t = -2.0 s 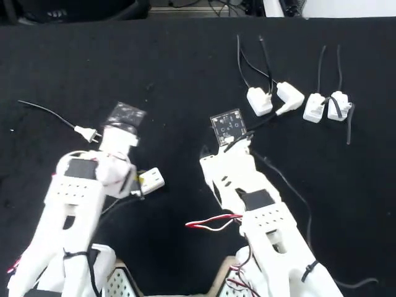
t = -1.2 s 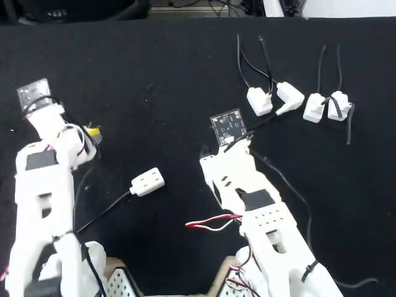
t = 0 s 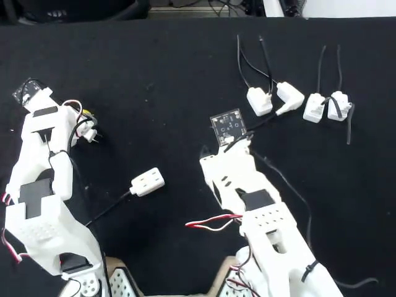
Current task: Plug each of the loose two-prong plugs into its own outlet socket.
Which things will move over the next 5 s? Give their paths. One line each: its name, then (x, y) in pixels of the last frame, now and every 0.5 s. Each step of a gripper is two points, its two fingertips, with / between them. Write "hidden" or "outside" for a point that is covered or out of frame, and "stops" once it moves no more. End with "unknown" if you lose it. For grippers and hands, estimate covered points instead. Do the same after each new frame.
white two-prong plug with black cord: (87, 133) (85, 138) (82, 148) (95, 157) (109, 165) (111, 179) (123, 176) (158, 205) stops
left gripper: (88, 117)/(75, 135) (85, 127)/(76, 138) (83, 139)/(75, 147) (98, 148)/(89, 153) (114, 156)/(104, 158) (119, 166)/(109, 167) (140, 167)/(129, 165) (175, 199)/(167, 192) (157, 203)/(146, 193) (134, 204)/(121, 195) (123, 195)/(110, 190)
right gripper: (205, 147)/(218, 147) (205, 147)/(218, 147) (205, 147)/(218, 147) (205, 147)/(218, 147) (205, 147)/(218, 147) (205, 147)/(218, 147) (209, 147)/(223, 147) (251, 160)/(264, 160) (241, 167)/(254, 165) (228, 175)/(242, 169) (220, 180)/(233, 172)

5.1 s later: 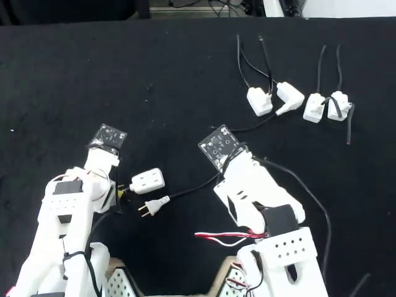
white two-prong plug with black cord: (156, 205) (156, 205) (156, 205) (156, 205) (156, 205) (156, 205) (156, 205) (159, 206) (177, 203) (177, 203) (174, 205)
left gripper: (121, 193)/(109, 189) (129, 191)/(116, 188) (132, 187)/(118, 185) (112, 178)/(97, 180) (88, 184)/(73, 187) stops
right gripper: (219, 180)/(233, 172) (216, 185)/(229, 175) (212, 190)/(224, 178) (198, 197)/(208, 182) (174, 211)/(180, 192) (166, 212)/(168, 193) (161, 214)/(161, 197) (163, 211)/(162, 200) (178, 208)/(180, 198) (178, 208)/(180, 198) (175, 210)/(176, 200)

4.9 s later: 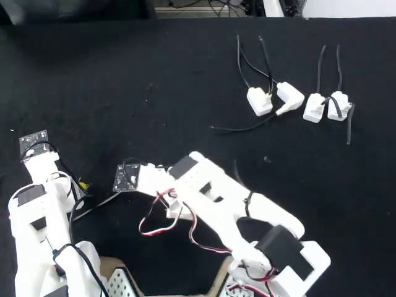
white two-prong plug with black cord: (174, 203) (173, 211) (173, 214) (174, 217) hidden hidden hidden hidden hidden hidden hidden
left gripper: (87, 184)/(72, 187) (87, 184)/(72, 187) (87, 184)/(72, 187) (87, 184)/(72, 187) (87, 184)/(72, 187) (87, 184)/(72, 187) (87, 184)/(72, 187) (87, 184)/(72, 187) (91, 184)/(76, 186) (106, 176)/(87, 177) (121, 169)/(99, 167)
right gripper: (175, 209)/(176, 199) (174, 216)/(175, 206) (175, 219)/(176, 209) (176, 222)/(176, 212) (174, 221)/(175, 211) (175, 219)/(176, 209) (177, 214)/(179, 204) (168, 199)/(173, 190) (160, 187)/(167, 180) (157, 189)/(164, 181) (154, 191)/(160, 183)

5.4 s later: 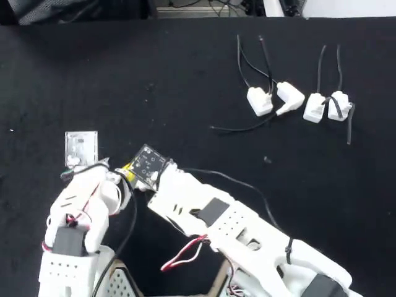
left gripper: (134, 163)/(108, 159) (137, 167)/(110, 160) (139, 170)/(110, 160) (139, 164)/(110, 159) (145, 178)/(116, 162) (145, 177)/(116, 161) (145, 176)/(116, 161) (144, 171)/(116, 161) (142, 166)/(116, 161) stops

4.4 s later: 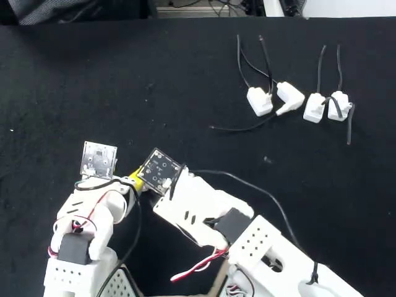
left gripper: (142, 166)/(116, 161) (142, 166)/(116, 161) (130, 166)/(105, 163) (113, 166)/(89, 167) (96, 165)/(73, 170) stops
right gripper: (152, 195)/(158, 187) (152, 195)/(158, 187) (155, 190)/(161, 183) (159, 184)/(166, 177) (163, 178)/(171, 172) (158, 174)/(167, 168) (153, 170)/(162, 165) stops

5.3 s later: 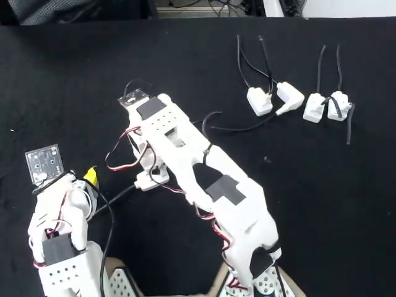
white outlet socket with black cord: (152, 178) (152, 178) (152, 181) (152, 183) (152, 185) (152, 183) (161, 163) (216, 130) (230, 115) stops
left gripper: (95, 166)/(72, 170) (95, 171)/(75, 173) (88, 170)/(68, 173) (79, 171)/(57, 175) (69, 171)/(46, 178) (58, 168)/(32, 181) stops
right gripper: (152, 173)/(163, 167) (144, 174)/(160, 161) (149, 191)/(158, 170) (150, 193)/(157, 173) (150, 194)/(156, 175) (150, 192)/(156, 174) (156, 171)/(166, 155) (208, 134)/(224, 125) (222, 117)/(240, 112) stops

